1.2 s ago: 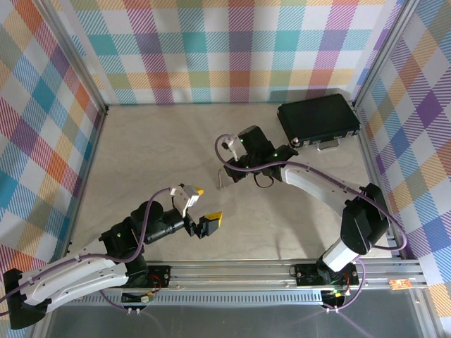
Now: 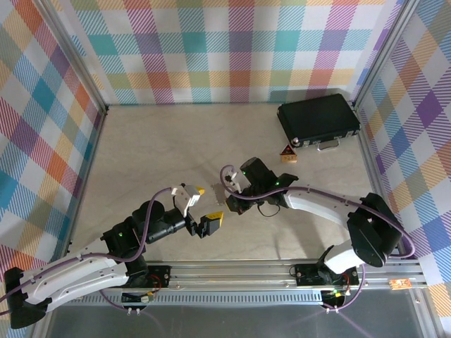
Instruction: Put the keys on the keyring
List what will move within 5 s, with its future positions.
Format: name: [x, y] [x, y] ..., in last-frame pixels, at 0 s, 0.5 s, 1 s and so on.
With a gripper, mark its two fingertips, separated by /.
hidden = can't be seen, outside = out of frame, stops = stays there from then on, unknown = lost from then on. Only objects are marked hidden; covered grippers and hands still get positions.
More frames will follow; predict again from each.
metal keyring holder plate: [221, 194] [223, 196] [229, 205] stops
key with red tag: hidden [232, 220] [236, 233] [236, 236] [233, 237] stops
robot's left gripper: [205, 191]/[222, 212] [202, 192]/[220, 212] [201, 193]/[219, 212] [200, 193]/[218, 213] [199, 194]/[217, 213] [197, 193]/[215, 212] [191, 192]/[212, 207] [168, 187]/[195, 193] [137, 185]/[166, 181] [139, 182]/[166, 180] [137, 178]/[163, 175]
robot's right gripper: [228, 205]/[228, 205] [229, 217]/[230, 217] [234, 232]/[235, 232] [233, 234]/[233, 234] [235, 238]/[238, 237] [237, 235]/[244, 232] [247, 224]/[265, 215] [273, 196]/[298, 189] [294, 187]/[322, 186] [302, 187]/[329, 187] [307, 181]/[333, 184]

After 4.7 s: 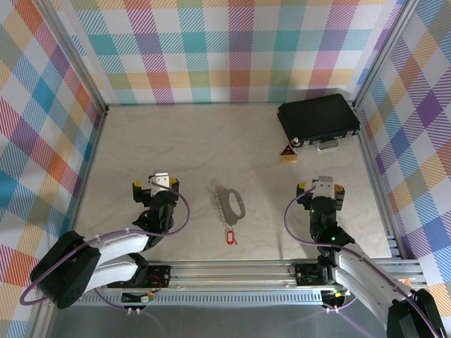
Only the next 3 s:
robot's left gripper: [140, 181]/[166, 178] [137, 174]/[163, 171] [137, 169]/[162, 165] stops
robot's right gripper: [306, 184]/[333, 186] [304, 174]/[330, 176] [305, 164]/[331, 167] [305, 156]/[330, 158] [303, 158]/[327, 160] [300, 161]/[323, 162] [300, 161]/[323, 161]

